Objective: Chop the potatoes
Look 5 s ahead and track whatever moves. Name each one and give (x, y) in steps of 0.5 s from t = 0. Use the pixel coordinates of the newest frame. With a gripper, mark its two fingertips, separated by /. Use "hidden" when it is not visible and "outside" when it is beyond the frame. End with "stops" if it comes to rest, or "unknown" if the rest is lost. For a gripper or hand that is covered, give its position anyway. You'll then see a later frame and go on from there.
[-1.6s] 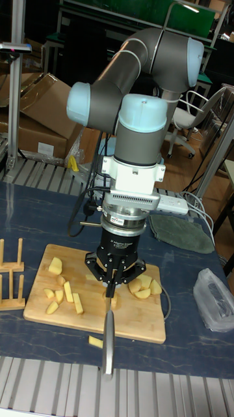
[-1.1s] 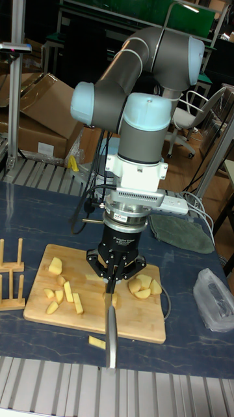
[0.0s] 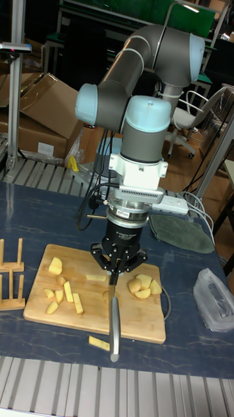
steel cleaver: (114, 299) (113, 300) (112, 301) (111, 302) (111, 303) (110, 304) (109, 303) (108, 301) (109, 300) (111, 300) (111, 302)
black two-finger gripper: (111, 284)/(115, 284) (110, 285)/(114, 286) (109, 287)/(113, 287) (108, 288)/(112, 288) (108, 289)/(112, 290) (108, 291)/(112, 291) (107, 290)/(111, 290) (106, 288)/(110, 288) (107, 287)/(111, 287) (109, 286)/(113, 286) (109, 288)/(113, 288)

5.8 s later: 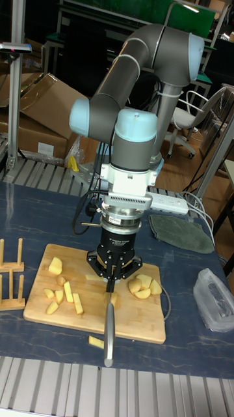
steel cleaver: (110, 305) (109, 300) (108, 296) (108, 297) (108, 298) (108, 300) (107, 300) (106, 300) (106, 296) stops
potato chunk with skin: (111, 299) (108, 297) (107, 295) (107, 295) (107, 295) (107, 295) (106, 295) (105, 294) (105, 293) stops
black two-finger gripper: (108, 291)/(112, 292) (106, 286)/(110, 286) (106, 283)/(110, 283) (106, 283)/(110, 283) (107, 284)/(110, 285) (106, 286)/(110, 287) (105, 287)/(109, 287) (103, 286)/(107, 287) (104, 283)/(108, 283) (105, 280)/(109, 281) (105, 282)/(109, 283)

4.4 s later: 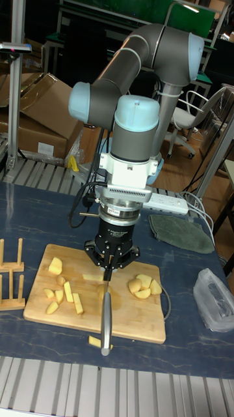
steel cleaver: (107, 294) (107, 296) (107, 298) (106, 300) (106, 301) (105, 300) (105, 300) (106, 299) (106, 300) (106, 302) (107, 307)
potato chunk with skin: (105, 292) (104, 292) (104, 292) (104, 293) (103, 293) (103, 293) (102, 292) (104, 291) (104, 292) (104, 294) (104, 298)
black two-finger gripper: (105, 280)/(109, 280) (105, 282)/(109, 282) (105, 284)/(109, 284) (104, 286)/(108, 287) (104, 287)/(108, 287) (103, 286)/(107, 287) (103, 286)/(107, 287) (104, 285)/(108, 285) (104, 286)/(108, 286) (104, 288)/(108, 288) (105, 293)/(109, 293)

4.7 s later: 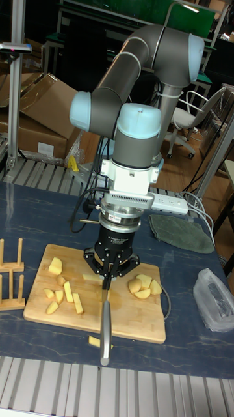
steel cleaver: (106, 303) (108, 309) (110, 315) (111, 320) (112, 316) (112, 311) (113, 310) (115, 309) (116, 310) (115, 312) (115, 313)
potato chunk with skin: (103, 294) (105, 301) (107, 307) (108, 311) (108, 309) (109, 307) stops
black two-finger gripper: (104, 289)/(108, 289) (106, 295)/(110, 295) (108, 301)/(112, 302) (110, 305)/(114, 306) (110, 301)/(114, 301) (111, 296)/(115, 296) (112, 294)/(116, 294) (114, 293)/(118, 293) (114, 294)/(118, 294) (113, 296)/(118, 296) (113, 297)/(117, 297)

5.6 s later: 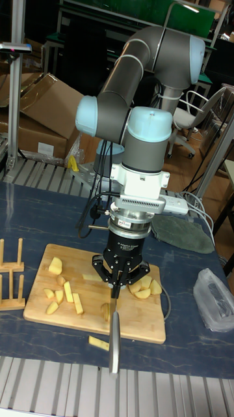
steel cleaver: (115, 313) (114, 316) (113, 317) (113, 314) (112, 311) (113, 310) (113, 309) (110, 307) (109, 307) (108, 307) (111, 307)
potato chunk with skin: (110, 308) (109, 310) (109, 310) (109, 309) (108, 307) (108, 306) (107, 306) (106, 305) (105, 305) (103, 305) (103, 304)
black two-finger gripper: (113, 298)/(117, 298) (112, 300)/(116, 301) (111, 301)/(115, 302) (111, 300)/(115, 300) (110, 296)/(114, 296) (111, 294)/(115, 295) (111, 293)/(115, 294) (108, 291)/(112, 291) (107, 291)/(111, 291) (105, 291)/(109, 291) (108, 291)/(112, 291)

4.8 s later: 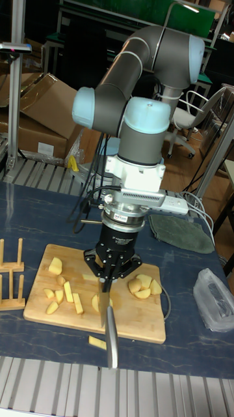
steel cleaver: (107, 307) (117, 307) (127, 307) (134, 305) (141, 302) (145, 297) (138, 280) (131, 264) (132, 262) (130, 259) (128, 255)
black two-finger gripper: (104, 291)/(108, 291) (114, 291)/(118, 291) (123, 290)/(127, 291) (130, 289)/(134, 289) (136, 288)/(140, 288) (140, 284)/(144, 283) (133, 269)/(137, 268) (126, 254)/(130, 253) (127, 253)/(130, 252) (125, 250)/(129, 249) (123, 247)/(127, 245)

